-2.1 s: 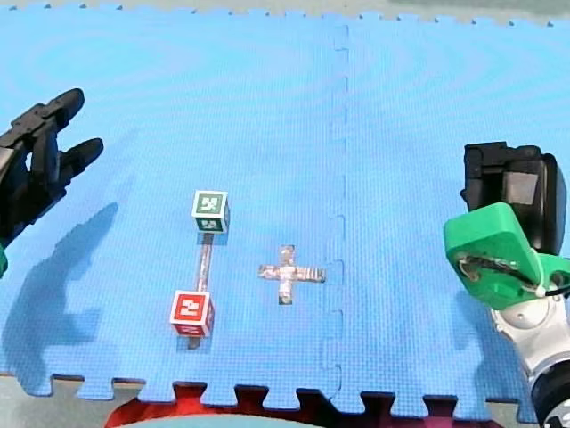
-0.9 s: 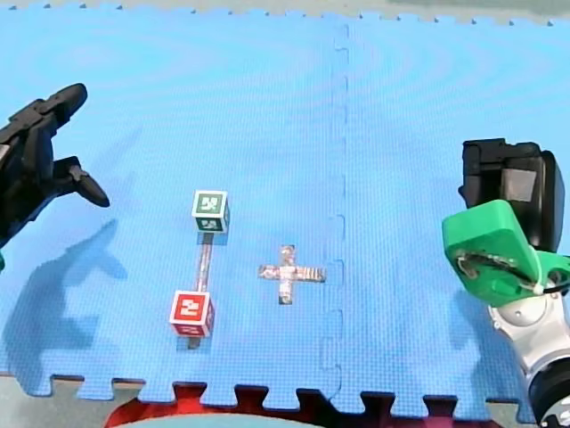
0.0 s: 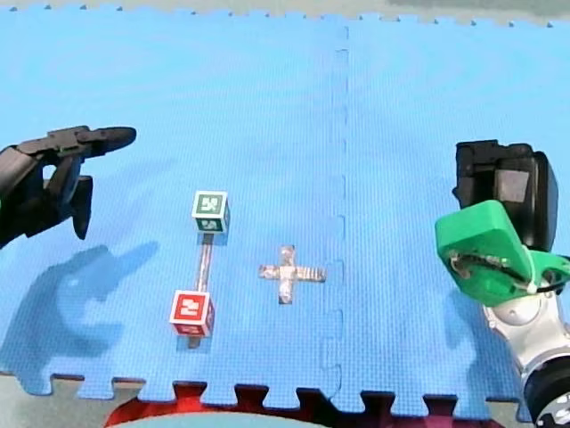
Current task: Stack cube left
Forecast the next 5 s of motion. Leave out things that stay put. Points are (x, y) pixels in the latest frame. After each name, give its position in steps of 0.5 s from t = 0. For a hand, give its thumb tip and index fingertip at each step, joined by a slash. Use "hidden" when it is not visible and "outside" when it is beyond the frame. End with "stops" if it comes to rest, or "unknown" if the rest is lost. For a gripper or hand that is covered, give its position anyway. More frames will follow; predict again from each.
left robot hand: (82, 237)/(134, 134) (101, 228)/(149, 155) (124, 211)/(155, 163) (134, 231)/(166, 178) (145, 271)/(187, 220) (153, 292)/(197, 241) (174, 307)/(211, 251) (193, 312)/(219, 249) (186, 317)/(217, 242) (172, 320)/(212, 244) (159, 322)/(205, 247)
right robot hand: (456, 192)/(468, 183) (442, 189)/(455, 179) (437, 187)/(449, 178) (440, 183)/(452, 174) (445, 179)/(458, 169) stops

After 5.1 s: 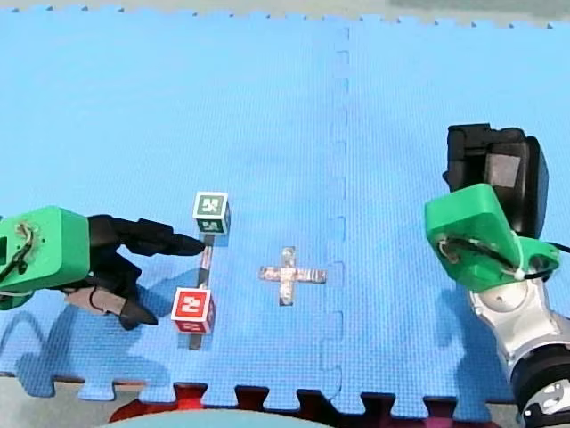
red marker cube: (193, 311) (193, 311) (193, 311) (193, 315) (192, 316) (195, 314) (204, 301) (214, 259) (223, 191) (235, 162) (247, 179)
left robot hand: (157, 322)/(204, 247) (176, 327)/(212, 259) (187, 338)/(216, 279) (195, 345)/(219, 290) (199, 343)/(215, 293) (202, 340)/(217, 294) (208, 327)/(229, 282) (215, 284)/(242, 238) (224, 216)/(251, 169) (237, 187)/(260, 139) (251, 203)/(270, 154)
right robot hand: (445, 176)/(460, 166) (448, 171)/(462, 162) (450, 166)/(464, 156) (453, 160)/(468, 150) (456, 159)/(470, 149) (455, 160)/(470, 150) (448, 163)/(463, 153) (440, 168)/(454, 159) (436, 173)/(450, 163) stops

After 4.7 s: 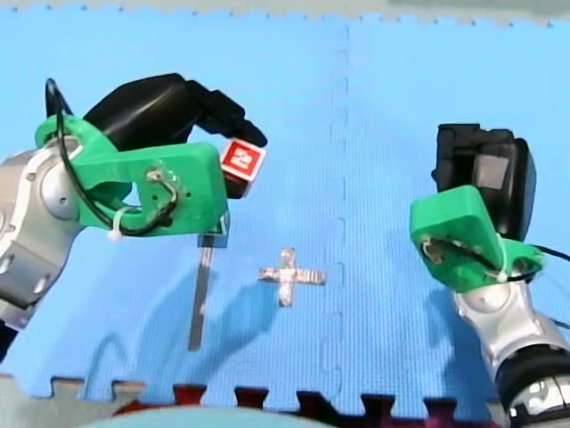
red marker cube: (240, 167) (250, 185) (256, 193) (265, 199) (273, 211) (282, 234) (281, 242) (281, 249) (282, 254) (288, 252) (293, 252)
left robot hand: (243, 191)/(265, 143) (254, 208)/(273, 160) (261, 216)/(278, 167) (269, 222)/(288, 174) (277, 234)/(299, 187) (286, 255)/(308, 211) (284, 263)/(306, 219) (285, 270)/(305, 226) (287, 274)/(304, 231) (293, 271)/(310, 226) (297, 272)/(316, 226)
right robot hand: (435, 175)/(449, 165) (433, 171)/(447, 161) (429, 168)/(443, 159) (427, 166)/(441, 156) (427, 161)/(441, 151) (423, 156)/(438, 145) (422, 152)/(437, 141) (420, 153)/(435, 143) stops

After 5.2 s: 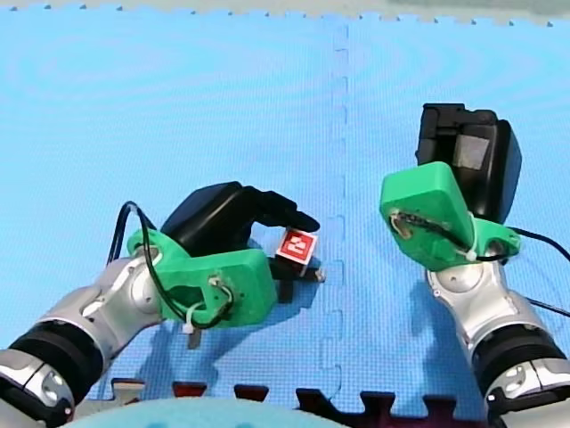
left robot hand: (298, 272)/(318, 226) (299, 276)/(318, 232) (299, 279)/(318, 236) (299, 282)/(319, 223) (298, 289)/(320, 196) (302, 292)/(325, 187) (292, 277)/(323, 177) (285, 261)/(323, 165) (259, 232)/(295, 136) (200, 196)/(226, 96) (179, 190)/(201, 103)
right robot hand: (419, 154)/(433, 144) (424, 151)/(439, 141) (428, 146)/(444, 136) (431, 144)/(445, 135) (437, 145)/(451, 135) (439, 146)/(453, 137) (436, 149)/(450, 139) (432, 152)/(447, 142) (433, 156)/(447, 146) (435, 161)/(449, 151) (434, 163)/(448, 153)

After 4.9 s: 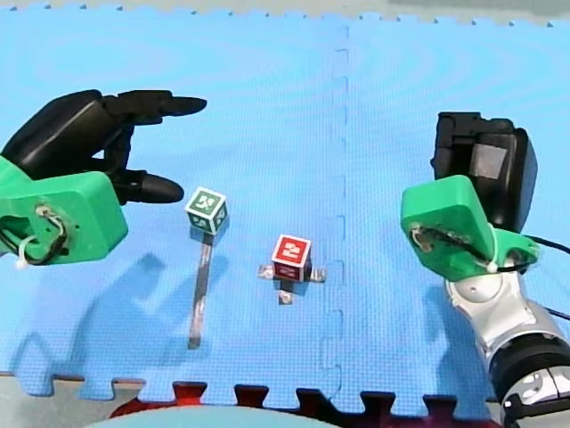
left robot hand: (183, 193)/(206, 103) (167, 177)/(183, 99) (156, 171)/(170, 97) (153, 176)/(166, 99) (164, 189)/(182, 108) (192, 208)/(215, 140) (206, 211)/(233, 151) (201, 210)/(230, 142) (183, 213)/(216, 133) (179, 210)/(211, 127) (195, 213)/(223, 146)
right robot hand: (434, 162)/(448, 152) (435, 164)/(449, 154) (439, 169)/(453, 159) (441, 170)/(455, 160) (443, 169)/(458, 159) (446, 166)/(461, 157) (449, 164)/(463, 154) (448, 164)/(463, 155) (449, 167)/(464, 158) stops

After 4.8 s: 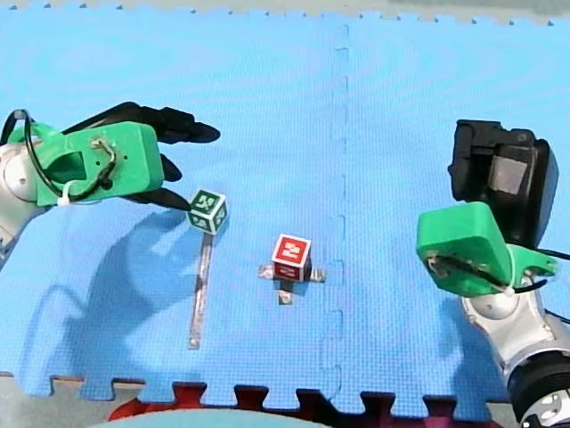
left robot hand: (191, 208)/(219, 135) (200, 219)/(227, 160) (201, 229)/(231, 175) (197, 232)/(228, 175) (194, 233)/(224, 176) (186, 235)/(218, 176) (182, 235)/(216, 168) (180, 236)/(216, 163) (185, 238)/(220, 168) (190, 240)/(223, 179) (193, 241)/(225, 185)
right robot hand: (451, 169)/(466, 160) (451, 169)/(466, 160) (452, 170)/(467, 161) (452, 173)/(466, 165) (451, 176)/(465, 168) (449, 177)/(464, 169) (448, 178)/(462, 170) (448, 179)/(462, 171) stops

